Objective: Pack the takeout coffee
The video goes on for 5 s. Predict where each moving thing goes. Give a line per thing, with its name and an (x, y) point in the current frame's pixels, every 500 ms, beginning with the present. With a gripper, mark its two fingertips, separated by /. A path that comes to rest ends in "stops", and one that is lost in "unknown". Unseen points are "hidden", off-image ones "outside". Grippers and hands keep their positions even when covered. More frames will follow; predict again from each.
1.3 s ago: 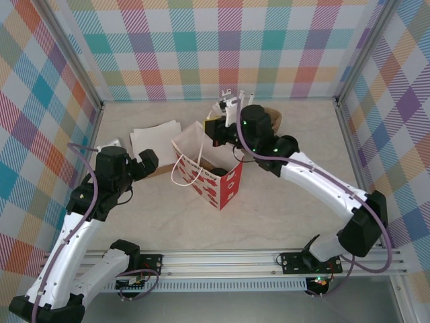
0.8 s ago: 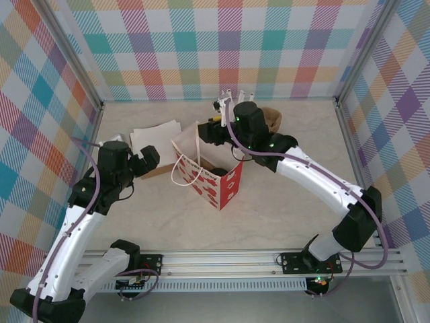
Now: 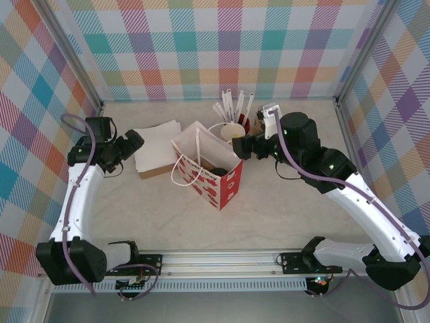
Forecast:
white paper napkin: (157, 146) (157, 146) (157, 146) (157, 146) (156, 146) (151, 149) (149, 152) stops
robot's left gripper: (119, 159)/(138, 142) (130, 172)/(143, 158) (137, 171)/(144, 163) (138, 167)/(141, 164) (139, 163)/(139, 163) (132, 150)/(132, 150) (129, 169)/(139, 160) (128, 173)/(139, 161) (135, 166)/(139, 161) (134, 170)/(140, 163) (136, 167)/(137, 165)
robot's right gripper: (235, 137)/(260, 126) (233, 145)/(258, 134) (233, 147)/(258, 136) (232, 148)/(257, 137) stops

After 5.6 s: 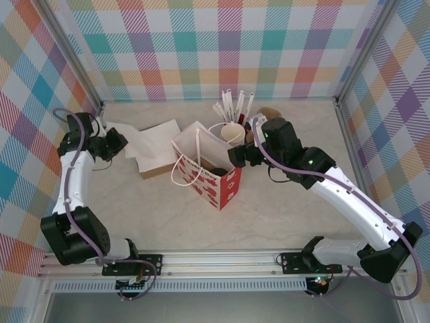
white paper napkin: (132, 140) (158, 121) (186, 125) (195, 135) (199, 138) (208, 135) (209, 146) (210, 157) (210, 161) stops
robot's left gripper: (125, 143)/(125, 143) (138, 101)/(138, 101) (179, 106)/(179, 106) (192, 113)/(192, 113) (166, 119)/(174, 126) (146, 140)/(158, 143) (142, 143)/(156, 144) (142, 143)/(155, 144) (142, 143)/(156, 145) (134, 152)/(157, 149) (115, 161)/(142, 153)
robot's right gripper: (232, 150)/(256, 139) (232, 133)/(254, 117) (200, 133)/(211, 111) (189, 135)/(192, 128) (199, 131)/(200, 130) (205, 128)/(206, 127) (202, 142)/(203, 141) (201, 167)/(203, 165) (198, 161)/(207, 146) (210, 143)/(228, 122) (258, 137)/(286, 126)

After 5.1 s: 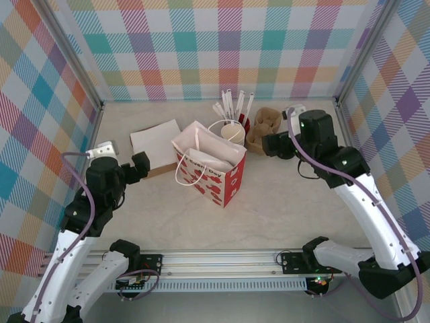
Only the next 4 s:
robot's left gripper: (114, 162)/(142, 154) (117, 170)/(144, 163) (123, 171)/(150, 166) (127, 173)/(153, 168) (125, 177)/(151, 172) (123, 176)/(147, 171) (133, 165)/(156, 163) (137, 159)/(160, 158) (134, 160)/(157, 157)
robot's right gripper: (267, 137)/(295, 129) (290, 160)/(316, 162) (289, 171)/(313, 173) (282, 158)/(304, 157) stops

